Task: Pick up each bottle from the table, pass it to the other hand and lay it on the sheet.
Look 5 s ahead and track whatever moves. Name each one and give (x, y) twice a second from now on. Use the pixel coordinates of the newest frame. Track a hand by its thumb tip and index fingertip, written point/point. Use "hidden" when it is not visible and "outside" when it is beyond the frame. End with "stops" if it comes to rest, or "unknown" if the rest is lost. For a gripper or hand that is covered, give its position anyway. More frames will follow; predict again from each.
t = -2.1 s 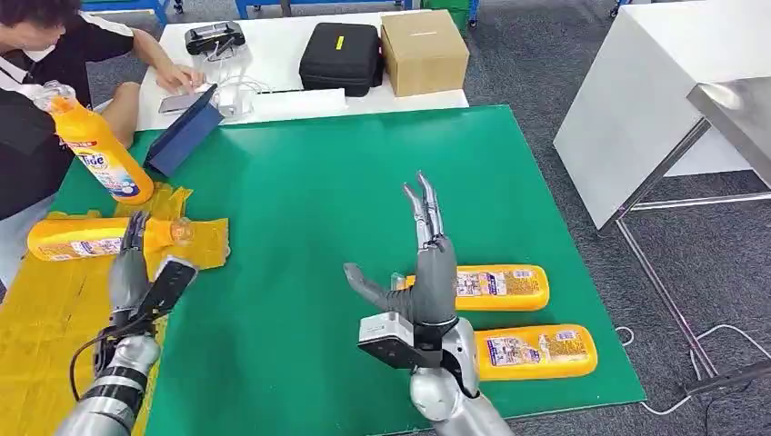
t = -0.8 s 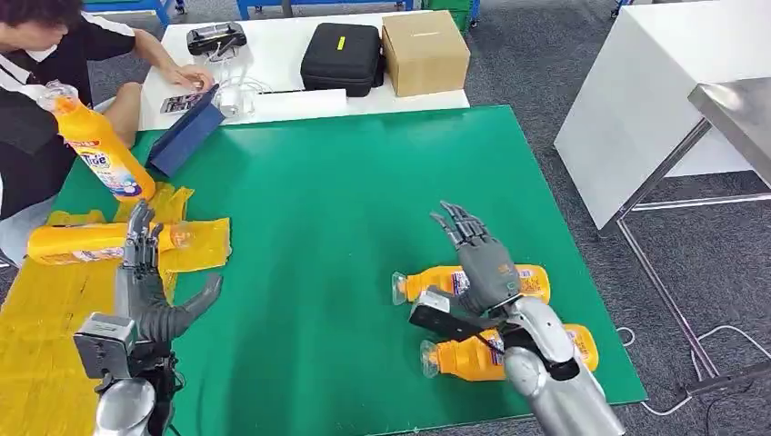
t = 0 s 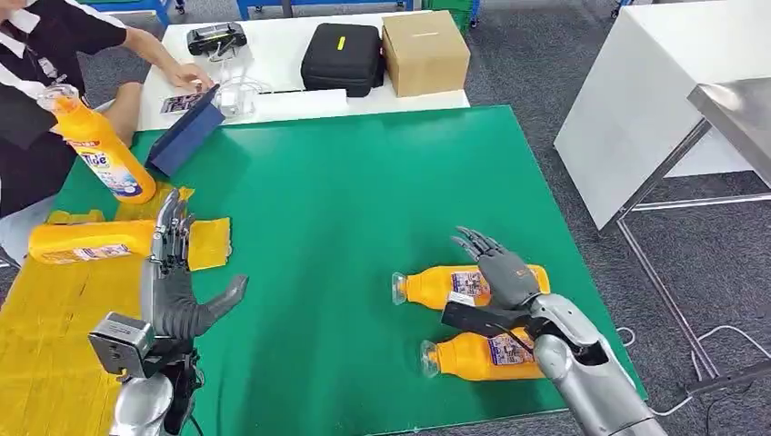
orange detergent bottle: (106, 241) (106, 241) (110, 242) (98, 242) (86, 241) (75, 241) (59, 235) (41, 211) (22, 182) (27, 160) (53, 141)
orange detergent bottle: (473, 288) (473, 288) (473, 285) (467, 279) (460, 272) (453, 265) (434, 219) (388, 223) (334, 240) (312, 248) (309, 251)
left robot hand: (245, 277)/(176, 190) (248, 276)/(179, 189) (249, 273)/(182, 188) (250, 274)/(183, 189) (251, 274)/(184, 189) (252, 275)/(186, 190) (290, 288)/(244, 194) (302, 287)/(262, 193) (308, 283)/(270, 190) (310, 284)/(277, 191) (309, 288)/(281, 197)
right robot hand: (454, 301)/(452, 237) (463, 306)/(458, 248) (479, 306)/(482, 247) (475, 302)/(474, 245) (470, 297)/(467, 244) (465, 293)/(459, 242) (443, 255)/(453, 200) (391, 264)/(410, 209) (332, 285)/(358, 231) (307, 295)/(335, 241) (306, 298)/(331, 244)
human hand on the left: outside (59, 124)/(71, 143) (39, 232)/(35, 266) (43, 225)/(34, 262) (47, 218)/(33, 258) (51, 211)/(33, 254) (44, 205)/(23, 247) (28, 201)/(18, 234) (11, 198)/(14, 219) (21, 186)/(33, 201) (51, 169)/(68, 182)

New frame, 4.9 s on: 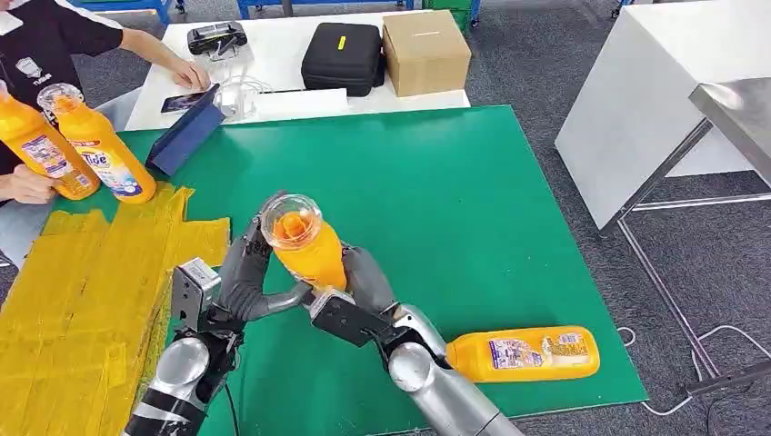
orange detergent bottle: (43, 146) (91, 122) (100, 117) stops
orange detergent bottle: (310, 251) (309, 252) (303, 254) (296, 256) (287, 253) (261, 239) (225, 219) (194, 239) (163, 259) (139, 272) (126, 274)
left robot hand: (308, 287)/(282, 193) (312, 293)/(278, 213) (313, 296)/(275, 225) (312, 296)/(270, 231) (308, 285)/(260, 227) (282, 266)/(235, 214) (247, 245)/(202, 198) (223, 256)/(187, 212) (199, 268)/(172, 226) (177, 275)/(154, 232) (160, 278)/(133, 225)
right robot hand: (306, 297)/(331, 243) (307, 299)/(331, 245) (303, 305)/(328, 249) (297, 312)/(324, 251) (290, 321)/(317, 242) (302, 311)/(330, 223) (323, 293)/(353, 199) (328, 287)/(359, 192) (332, 282)/(366, 185) (335, 277)/(370, 180) (335, 275)/(371, 178)
human hand on the left: (43, 172)/(61, 184) (80, 156)/(94, 174) (94, 117)/(106, 132) (101, 82)/(112, 93) outside outside outside outside outside outside outside
human hand on the right: (184, 84)/(200, 88) (182, 85)/(197, 89) (177, 90)/(195, 91) (171, 95)/(193, 93) (168, 101)/(195, 96) (173, 96)/(197, 95) (184, 87)/(199, 93) (176, 90)/(191, 93) (167, 94)/(184, 93) (161, 96)/(179, 94) (161, 95)/(177, 96)

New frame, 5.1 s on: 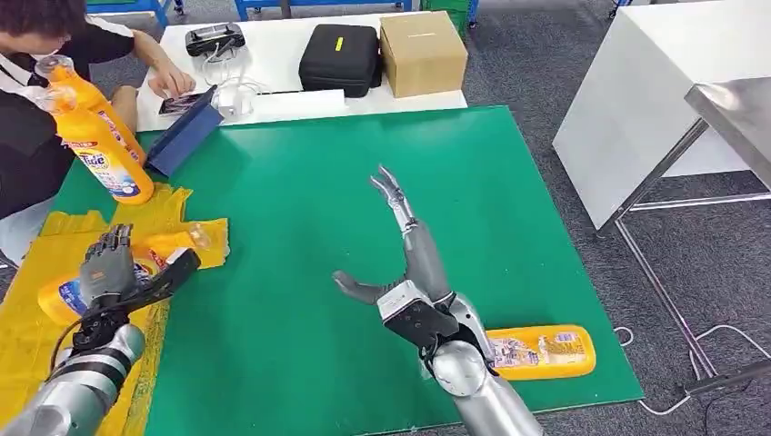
orange detergent bottle: (123, 275) (128, 285) (133, 296) (136, 303) (137, 305) (137, 306) (137, 306) (137, 306) (137, 306) (137, 307) (98, 303)
orange detergent bottle: (513, 354) (513, 354) (513, 354) (513, 354) (513, 354) (513, 354) (513, 354) (513, 354) (500, 318) (460, 284) (439, 217)
left robot hand: (157, 278)/(129, 224) (184, 280)/(148, 223) (212, 282)/(168, 221) (235, 288)/(186, 223) (240, 290)/(193, 225) (245, 291)/(200, 225) (251, 286)/(207, 221) (255, 285)/(212, 219) (255, 284)/(211, 219) (258, 290)/(218, 223) (290, 297)/(263, 222)
right robot hand: (335, 275)/(371, 177) (364, 297)/(384, 208) (394, 320)/(397, 239) (431, 341)/(423, 267) (500, 356)/(485, 281) (557, 370)/(535, 294) (559, 378)/(532, 304) (537, 379)/(516, 313) (515, 350)/(500, 292) (482, 326)/(471, 263) (435, 269)/(460, 211)
human hand on the left: outside outside outside outside outside outside outside (16, 107)/(46, 126) (72, 231)/(93, 250) (100, 283)/(113, 306) (80, 278)/(69, 320)
human hand on the right: (161, 95)/(177, 96) (165, 94)/(180, 96) (169, 93)/(184, 95) (172, 92)/(188, 95) (176, 89)/(193, 90) (180, 87)/(197, 87) (187, 88)/(201, 91) stops

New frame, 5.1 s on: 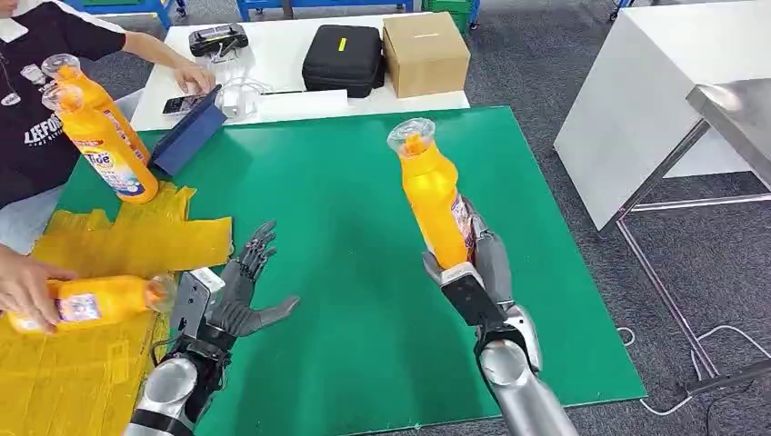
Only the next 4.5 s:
orange detergent bottle: (88, 302) (19, 259) (48, 157) (50, 153) stops
orange detergent bottle: (436, 202) (353, 226) (293, 259) (287, 263) (283, 266) (207, 229) (150, 202) (106, 229) (139, 260) (152, 268)
left robot hand: (298, 299)/(273, 222) (308, 288)/(288, 211) (310, 291)/(298, 211) (307, 294)/(283, 230) (305, 294)/(273, 241) (239, 249)/(187, 206) (179, 223)/(121, 183) (136, 249)/(111, 199) (162, 282)/(153, 224) (186, 298)/(172, 234)
right robot hand: (425, 255)/(459, 200) (355, 282)/(376, 220) (308, 316)/(314, 248) (304, 320)/(304, 245) (301, 323)/(298, 243) (320, 318)/(339, 234) (343, 310)/(379, 223) (363, 297)/(399, 214) (369, 291)/(402, 211) (371, 289)/(406, 211)
human hand on the left: (73, 276)/(58, 322) (6, 264)/(31, 290) (54, 181)/(89, 199) (50, 177)/(70, 199) (18, 143)/(30, 158) outside outside outside outside outside
human hand on the right: (186, 90)/(205, 93) (183, 92)/(205, 92) (181, 88)/(204, 89) (171, 92)/(184, 97) (165, 94)/(172, 102) (180, 89)/(191, 93) (189, 87)/(202, 90) stops

